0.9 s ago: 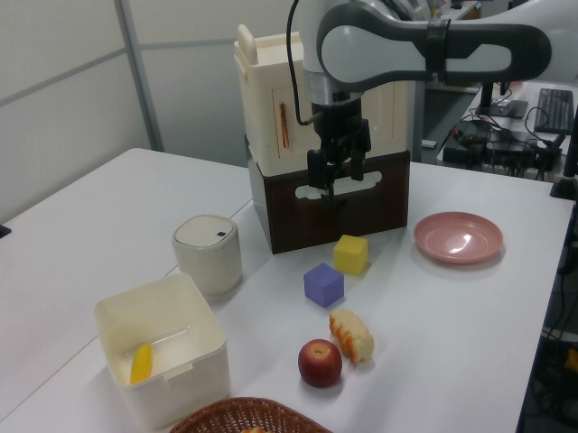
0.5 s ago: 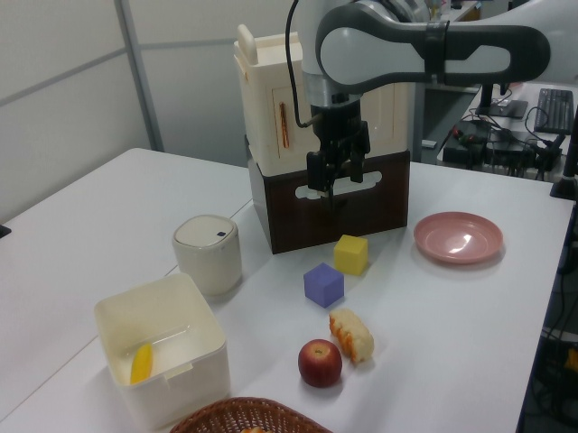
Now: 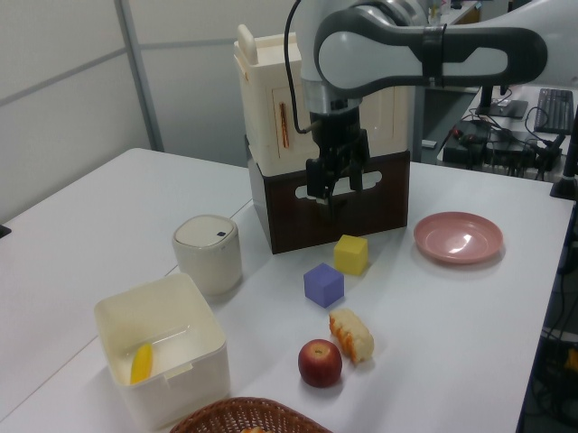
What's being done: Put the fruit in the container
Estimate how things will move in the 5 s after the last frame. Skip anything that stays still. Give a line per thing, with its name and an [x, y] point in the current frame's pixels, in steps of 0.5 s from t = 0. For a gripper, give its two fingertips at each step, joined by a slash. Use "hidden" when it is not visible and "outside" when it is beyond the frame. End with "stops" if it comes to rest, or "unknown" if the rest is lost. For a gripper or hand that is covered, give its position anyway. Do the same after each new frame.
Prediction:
red apple: [320, 364] [320, 364] [320, 364] [320, 364] [320, 364] [320, 355] [310, 328] [254, 292] [195, 301] [185, 337] [197, 359]
gripper: [356, 191]/[329, 215] [357, 228]/[332, 254] [339, 291]/[317, 319] [333, 328]/[312, 358] [329, 339]/[308, 369] [329, 347]/[311, 375] [321, 315]/[302, 342] [274, 273]/[250, 298] [205, 287]/[176, 309] [199, 296]/[166, 322] [230, 266]/[199, 294]

